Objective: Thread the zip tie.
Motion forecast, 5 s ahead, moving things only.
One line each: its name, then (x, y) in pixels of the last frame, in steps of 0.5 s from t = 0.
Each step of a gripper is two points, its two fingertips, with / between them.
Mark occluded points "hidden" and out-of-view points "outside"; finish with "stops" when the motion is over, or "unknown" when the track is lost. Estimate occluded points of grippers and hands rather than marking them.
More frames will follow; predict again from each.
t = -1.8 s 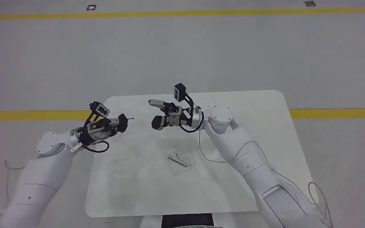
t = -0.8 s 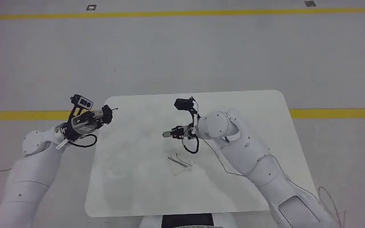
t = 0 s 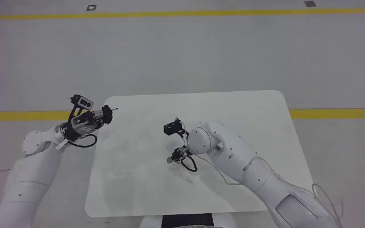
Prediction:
black zip tie: (178, 162) (178, 162) (178, 162) (178, 162) (178, 162) (178, 162) (178, 162) (179, 162) (179, 161) (177, 152) (167, 136)
robot's right gripper: (167, 162)/(192, 148) (166, 169)/(188, 149) (165, 172)/(185, 150) (168, 170)/(186, 147) (177, 161)/(178, 160) (179, 159)/(180, 159) (180, 159)/(182, 157) (182, 157)/(182, 157) (181, 157)/(181, 156) (177, 150)/(178, 150) (171, 141)/(172, 140)

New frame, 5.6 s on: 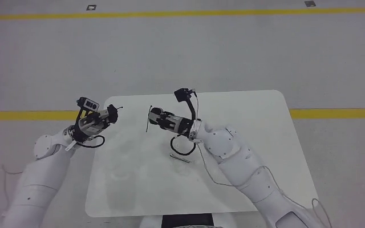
black zip tie: (111, 112) (112, 113) (114, 121) (118, 119) (121, 117) (124, 118) (128, 119) stops
black zip tie: (148, 119) (140, 111) (152, 97) (150, 98) (149, 98) (148, 98) (146, 100) (145, 101) stops
robot's left gripper: (117, 109)/(117, 109) (118, 110)/(118, 109) (120, 118)/(120, 118) (127, 115)/(126, 114) (127, 115)/(126, 114) (129, 114)/(129, 114) (135, 116)/(135, 116) stops
robot's right gripper: (148, 114)/(148, 114) (140, 106)/(140, 106) (153, 92)/(154, 92) (150, 94)/(150, 94) (150, 94)/(150, 94) (150, 94)/(151, 94) (145, 97)/(146, 97) (145, 99)/(145, 99) stops

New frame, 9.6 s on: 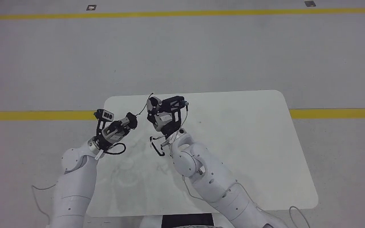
black zip tie: (129, 119) (129, 119) (129, 119) (129, 119) (129, 119) (129, 120) (129, 120) (129, 119) (129, 119) (128, 117) (124, 113)
black zip tie: (147, 103) (143, 103) (142, 105) (140, 107) (139, 108) (140, 109) (140, 109) (140, 109) (140, 108) (139, 105) (134, 101)
robot's left gripper: (136, 116)/(135, 116) (136, 116)/(135, 116) (136, 116)/(135, 116) (136, 116)/(135, 116) (136, 116)/(135, 116) (136, 116)/(135, 116) (136, 116)/(135, 116) (136, 116)/(135, 116) (136, 116)/(135, 116) (136, 116)/(135, 116) (129, 111)/(129, 111)
robot's right gripper: (147, 99)/(147, 99) (143, 101)/(144, 100) (142, 103)/(142, 102) (139, 104)/(139, 104) (140, 102)/(141, 102) (138, 107)/(139, 107) (138, 109)/(139, 109) (139, 110)/(139, 110) (139, 108)/(141, 108) (135, 111)/(164, 101) (140, 111)/(171, 99)

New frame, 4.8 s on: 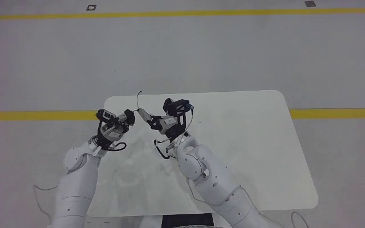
black zip tie: (127, 115) (120, 112) (120, 109) stops
black zip tie: (137, 103) (128, 98) (127, 96) (126, 95) (126, 95) (126, 95) (126, 95) (126, 95) (126, 95) (125, 96) (122, 99)
robot's left gripper: (133, 112)/(133, 112) (126, 110)/(126, 110) (125, 108)/(125, 108) stops
robot's right gripper: (137, 111)/(167, 100) (138, 115)/(171, 98) (137, 118)/(170, 98) (132, 121)/(165, 98) (128, 119)/(157, 98) (131, 111)/(141, 103) (129, 110)/(134, 105) (127, 110)/(133, 104) (127, 109)/(134, 104) (128, 108)/(133, 104) (131, 106)/(132, 105)

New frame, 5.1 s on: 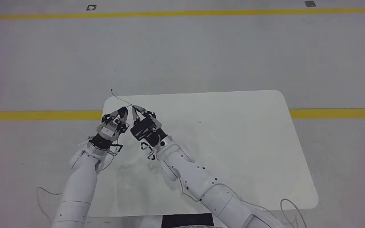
black zip tie: (121, 100) (128, 103) (134, 106) (140, 108) (142, 109) (143, 109) (144, 110) (143, 112) stops
robot's right gripper: (132, 106)/(132, 105) (138, 108)/(138, 107) (144, 110)/(144, 109) (149, 110)/(149, 110) (151, 111)/(151, 111) (152, 112)/(153, 111) (155, 111)/(155, 111) (157, 115)/(179, 104) (155, 119)/(188, 104) (176, 108)/(207, 99) (190, 101)/(216, 97)

